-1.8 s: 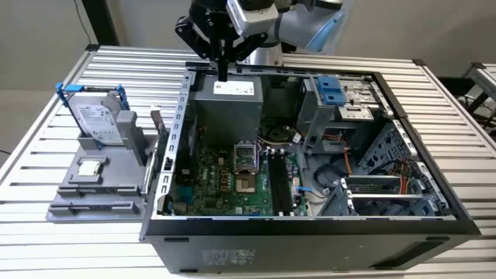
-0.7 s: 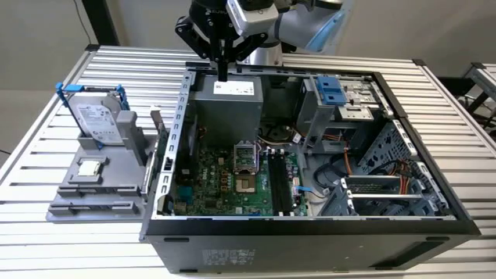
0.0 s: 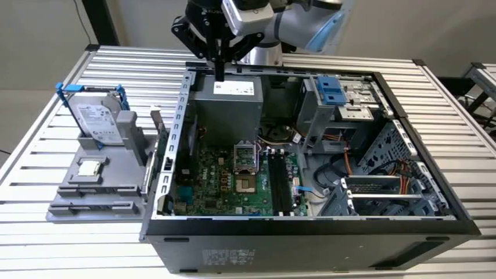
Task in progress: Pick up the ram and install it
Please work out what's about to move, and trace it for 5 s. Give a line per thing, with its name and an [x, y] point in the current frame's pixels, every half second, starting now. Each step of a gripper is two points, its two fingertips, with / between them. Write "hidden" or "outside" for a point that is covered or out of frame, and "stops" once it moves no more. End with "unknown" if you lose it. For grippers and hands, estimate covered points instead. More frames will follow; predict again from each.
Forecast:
gripper: [221, 78]/[221, 78] [217, 77]/[217, 77] [215, 77]/[215, 77] [212, 77]/[212, 77] [208, 76]/[208, 76] [203, 76]/[203, 76] [196, 76]/[196, 76] [189, 76]/[189, 76] [181, 75]/[181, 75] [174, 75]/[174, 75] [166, 75]/[166, 75]

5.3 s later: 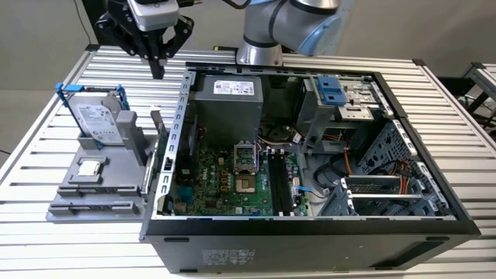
gripper: [161, 75]/[161, 75] [152, 74]/[152, 74] [143, 74]/[143, 74] [134, 74]/[134, 74] [126, 73]/[126, 73] [117, 73]/[117, 73] [108, 72]/[108, 72] [99, 72]/[99, 72] [90, 72]/[90, 72] [82, 71]/[82, 71] [73, 71]/[73, 71]

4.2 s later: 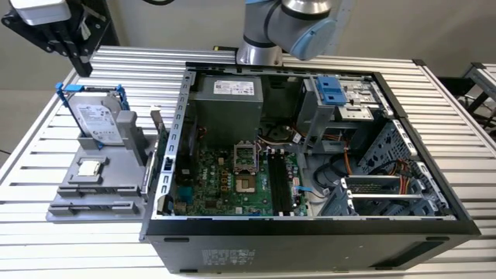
gripper: [87, 71]/[87, 71] [78, 71]/[78, 71] [69, 71]/[69, 71] [63, 70]/[63, 70] [63, 70]/[63, 70] [60, 75]/[60, 75] [56, 81]/[56, 81] [52, 87]/[52, 87] [48, 93]/[48, 93] [44, 100]/[44, 100] [40, 106]/[40, 106]

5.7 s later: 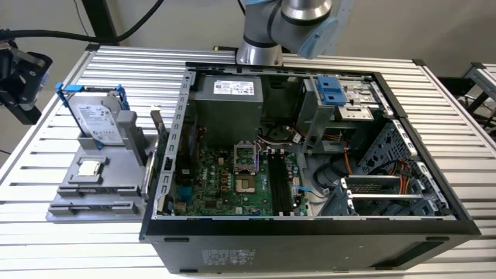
gripper: [33, 117]/[33, 117] [27, 126]/[27, 126] [27, 127]/[27, 127] stops

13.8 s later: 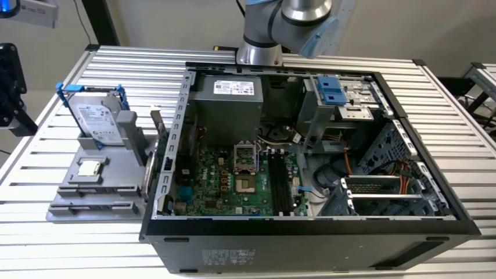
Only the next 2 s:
gripper: [26, 131]/[26, 131] [27, 130]/[27, 130] [27, 130]/[27, 130] [32, 100]/[8, 151] [31, 100]/[8, 151]

